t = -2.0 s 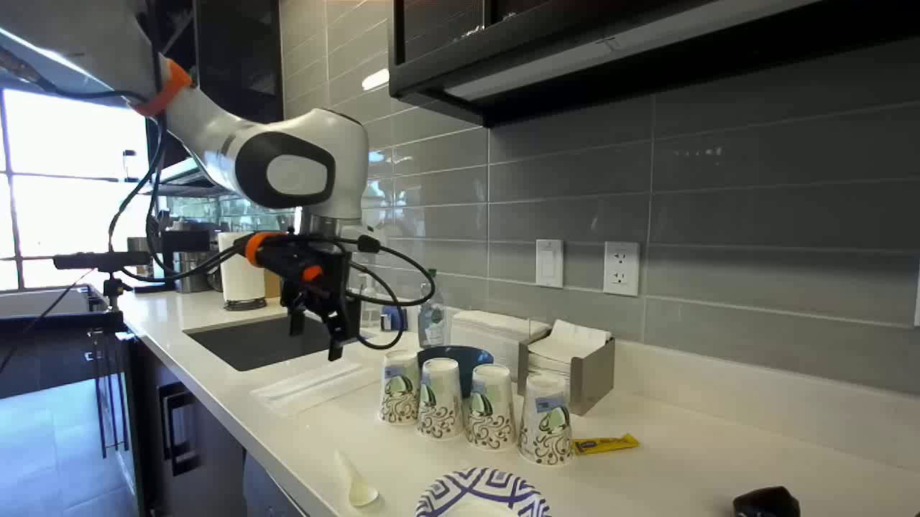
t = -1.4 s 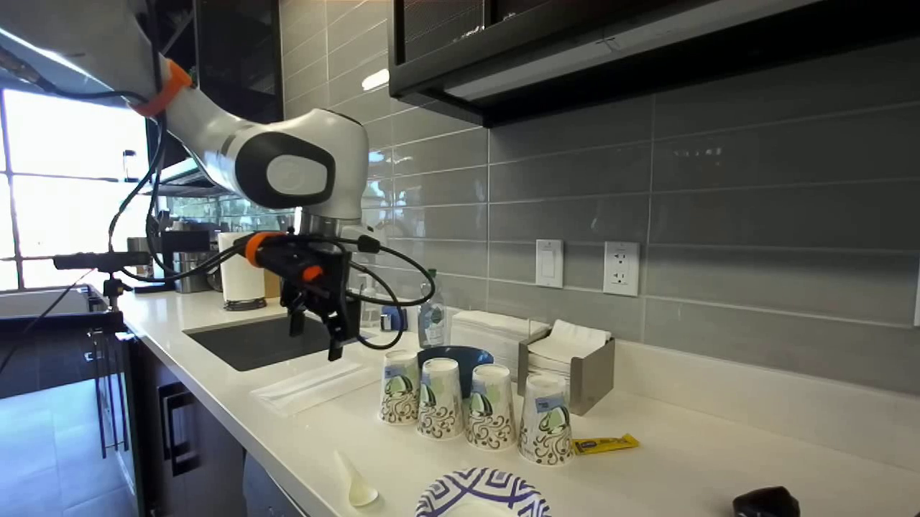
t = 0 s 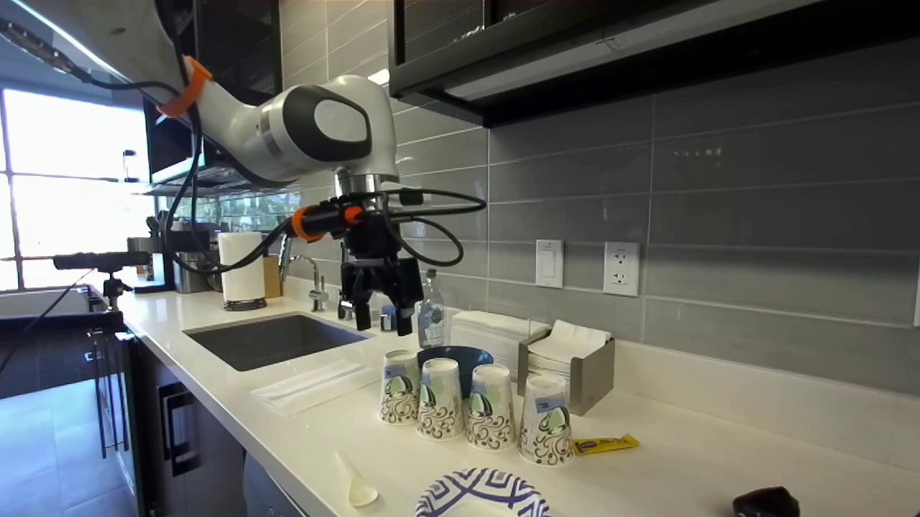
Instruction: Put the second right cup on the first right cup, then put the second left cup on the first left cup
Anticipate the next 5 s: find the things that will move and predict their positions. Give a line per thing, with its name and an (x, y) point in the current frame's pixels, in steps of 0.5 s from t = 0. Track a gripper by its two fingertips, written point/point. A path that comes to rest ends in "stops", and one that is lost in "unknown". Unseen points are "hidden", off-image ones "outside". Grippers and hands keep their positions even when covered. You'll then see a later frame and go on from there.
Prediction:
patterned paper cup: (490, 408) (490, 408) (490, 408) (490, 408) (490, 408) (490, 408) (490, 408) (494, 409) (496, 408) (495, 392) (500, 333)
gripper: (404, 333)/(367, 329) (422, 328)/(384, 324) (477, 336)/(435, 336) (499, 350)/(456, 349) (503, 367)/(462, 361) (505, 382)/(472, 367) (515, 385)/(487, 366) (512, 390)/(496, 377) (507, 384)/(505, 382) (505, 369)/(504, 368) (504, 296)/(503, 296)

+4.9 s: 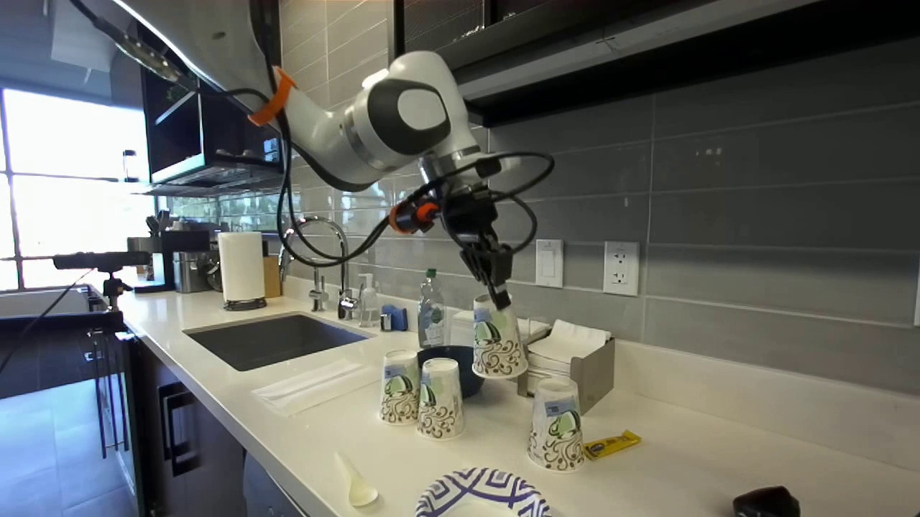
patterned paper cup: (497, 337) (518, 303) (536, 323) (551, 344) (554, 361) (548, 377) (518, 400) (507, 406) stops
patterned paper cup: (556, 425) (556, 425) (556, 425) (556, 425) (554, 424) (549, 421) (518, 416) (507, 412) stops
gripper: (504, 307)/(503, 307) (523, 262)/(522, 262) (543, 284)/(542, 285) (561, 307)/(560, 307) (570, 325)/(569, 325) (564, 345)/(563, 345) (532, 370)/(531, 370) (524, 375)/(515, 373) (513, 353)/(486, 347) (470, 344)/(440, 333) (467, 364)/(438, 350)

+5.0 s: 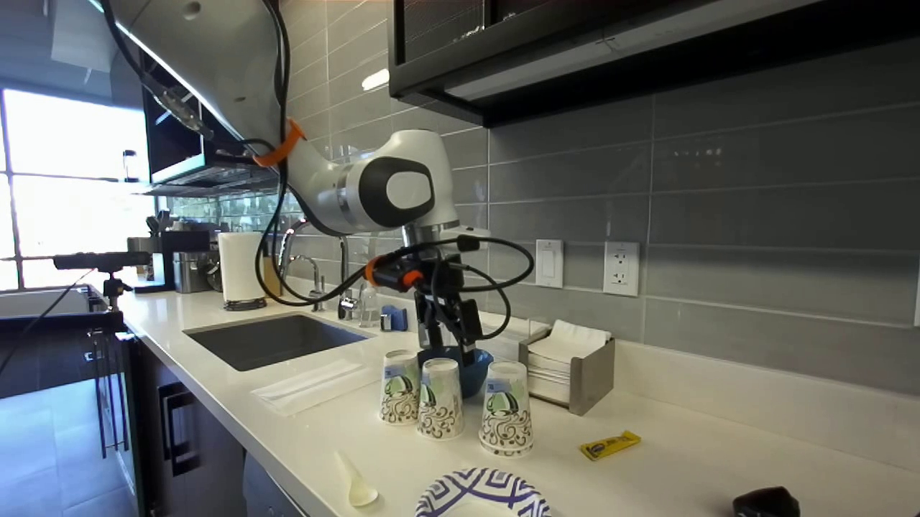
patterned paper cup: (440, 399) (440, 399) (445, 402) (446, 400) (449, 381) (442, 346) (427, 317) (415, 314) (408, 323) stops
gripper: (467, 364)/(438, 350) (467, 381)/(439, 365) (463, 381)/(449, 373) (457, 375)/(457, 375) (459, 357)/(459, 357) (450, 313)/(450, 313) (431, 280)/(431, 281) (419, 279)/(418, 279) (416, 294)/(415, 294) stops

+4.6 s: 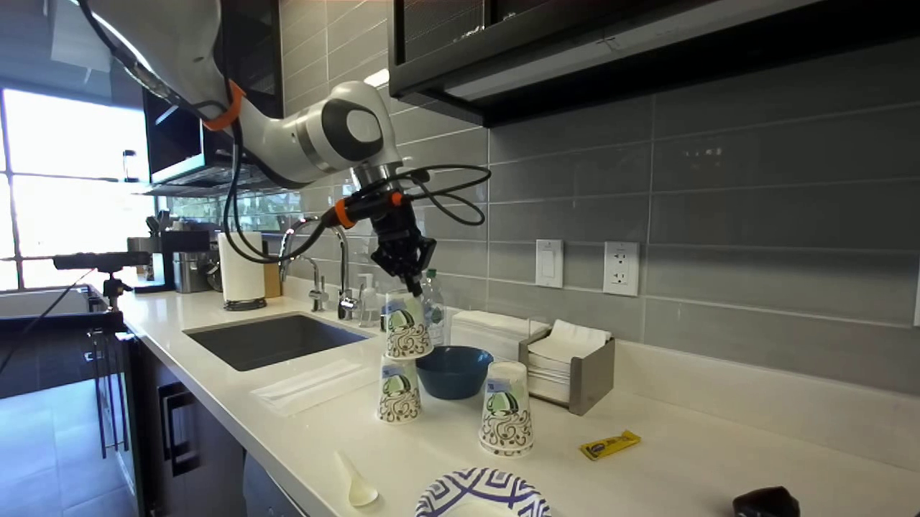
patterned paper cup: (407, 325) (403, 325) (400, 325) (396, 326) (395, 333) (395, 363) (394, 382) (394, 382) (394, 384) (408, 388) (423, 391)
patterned paper cup: (398, 386) (396, 387) (394, 388) (394, 388) (394, 388) (394, 388) (394, 388) (394, 388) (394, 389) (408, 392) (423, 395)
gripper: (418, 295)/(417, 295) (412, 294)/(411, 294) (411, 294)/(410, 294) (408, 294)/(407, 294) (408, 301)/(407, 301) (417, 315)/(400, 315) (420, 331)/(384, 329) (414, 348)/(396, 347) (409, 356)/(409, 356) (421, 358)/(420, 358) (442, 361)/(442, 361)

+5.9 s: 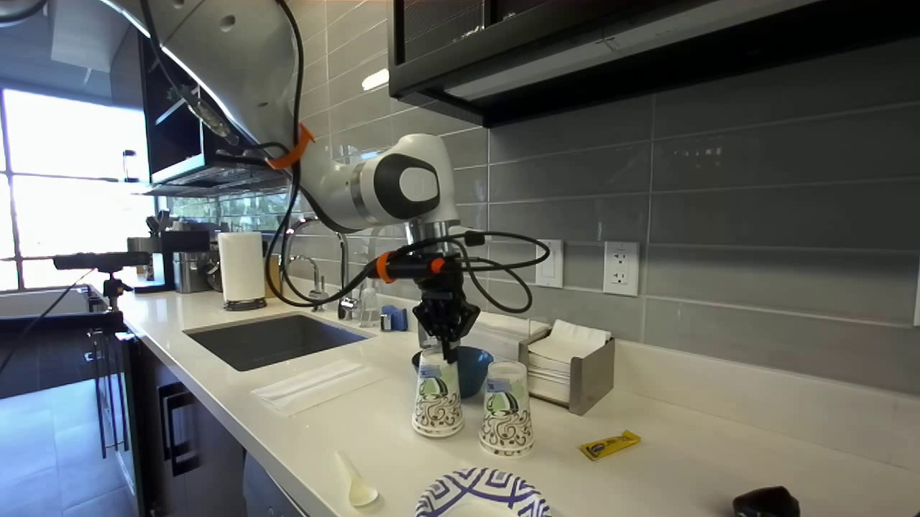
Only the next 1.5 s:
gripper: (452, 361)/(451, 361) (454, 362)/(450, 361) (472, 346)/(447, 344) (470, 306)/(430, 310)

